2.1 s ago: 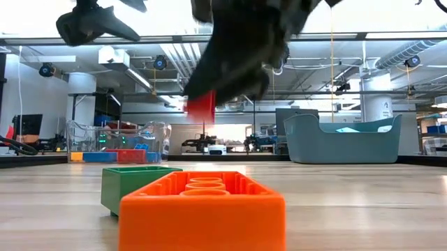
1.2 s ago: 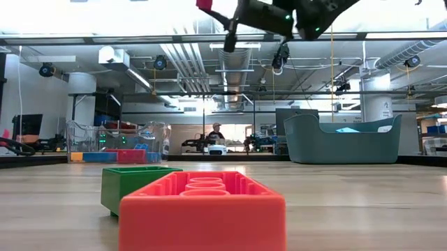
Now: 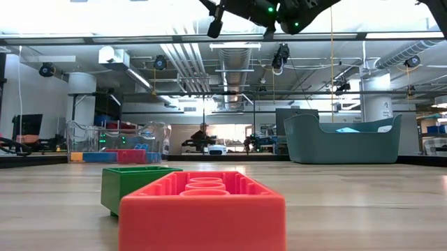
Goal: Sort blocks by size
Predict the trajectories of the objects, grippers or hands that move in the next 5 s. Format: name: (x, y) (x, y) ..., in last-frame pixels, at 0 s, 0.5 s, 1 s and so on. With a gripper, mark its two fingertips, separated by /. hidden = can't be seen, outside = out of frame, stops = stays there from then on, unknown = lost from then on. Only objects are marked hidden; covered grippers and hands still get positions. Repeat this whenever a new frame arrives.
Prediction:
small red block: hidden hidden hidden hidden (149, 47) (125, 87) (111, 110) (101, 127) (91, 143) (89, 146) (89, 146)
left gripper: outside outside outside outside (147, 47)/(153, 45) (123, 88)/(131, 86) (122, 74)/(131, 71) (128, 44)/(138, 38) (134, 13)/(145, 6) outside (79, 105)/(87, 101)
right gripper: (194, 0)/(195, 0) (196, 0)/(194, 0) (198, 0)/(193, 0) (202, 0)/(194, 6) (204, 0)/(194, 13) (204, 0)/(194, 11) (222, 7)/(216, 24) (244, 17)/(243, 41) (267, 26)/(270, 58) outside outside

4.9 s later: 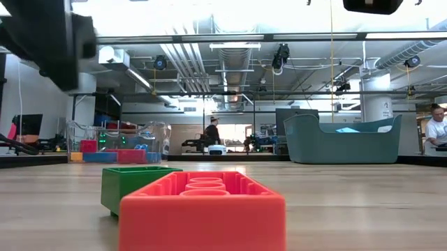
small green block: (140, 191) (140, 191) (264, 162) (277, 167) (277, 167) (277, 167) (271, 145) hidden hidden hidden hidden
left gripper: (68, 91)/(75, 86) (124, 165)/(133, 160) (144, 160)/(153, 152) (206, 78)/(215, 61) outside outside outside outside outside outside outside
right gripper: outside outside outside (331, 45)/(339, 42) (312, 91)/(321, 88) (293, 138)/(303, 134) (271, 152)/(282, 148) outside outside outside outside

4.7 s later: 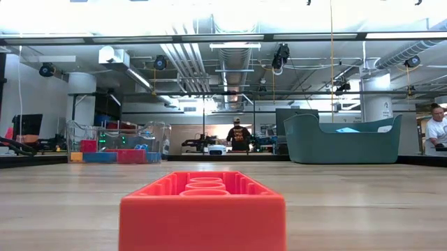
left gripper: outside outside outside outside outside (120, 114)/(134, 113) (136, 99)/(150, 97) (151, 84)/(165, 81) (163, 63)/(177, 58) (162, 19)/(172, 10) outside
right gripper: outside outside outside outside outside outside outside outside (280, 2)/(269, 30) (255, 8)/(272, 46) (285, 42)/(296, 48)

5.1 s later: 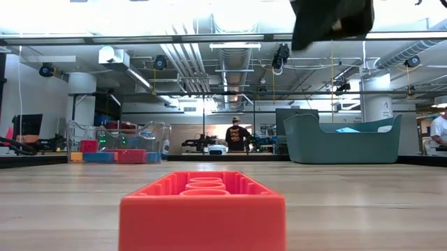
long orange block: (203, 215) (203, 215) (210, 198) (218, 182) (219, 178) (214, 174) (206, 170) (193, 133) (182, 81) (178, 78) (174, 75)
right gripper: (294, 49)/(302, 47) (192, 160)/(210, 162) (203, 124)/(224, 131) (215, 88)/(239, 100) (198, 129)/(246, 147) (191, 163)/(240, 176) (196, 182)/(233, 184) (192, 145)/(217, 144) (180, 87)/(197, 92) (175, 83)/(190, 88) (171, 79)/(182, 84)

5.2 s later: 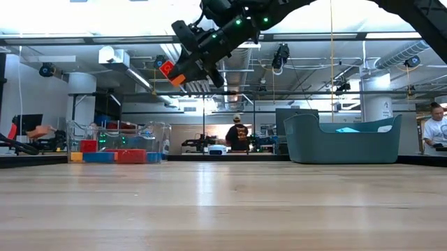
long orange block: (172, 73) (166, 53) (159, 33) (153, 13) (155, 30) (158, 47) (154, 76) (151, 100) (152, 104) (154, 125) (156, 146)
right gripper: (169, 77)/(179, 82) (162, 56)/(170, 63) (155, 35)/(162, 44) (147, 13)/(154, 25) (149, 32)/(157, 41) (152, 51)/(161, 57) (148, 79)/(158, 84) (146, 105)/(157, 108) (147, 103)/(157, 106) (148, 96)/(158, 101) (149, 89)/(158, 96)

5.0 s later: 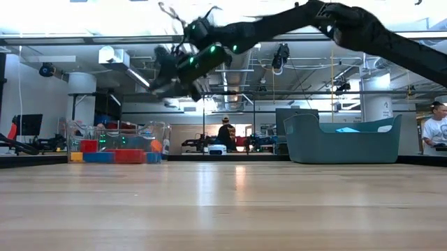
right gripper: (149, 89)/(158, 96) (143, 1)/(150, 13) (145, 0)/(147, 4) outside outside outside outside outside outside outside outside

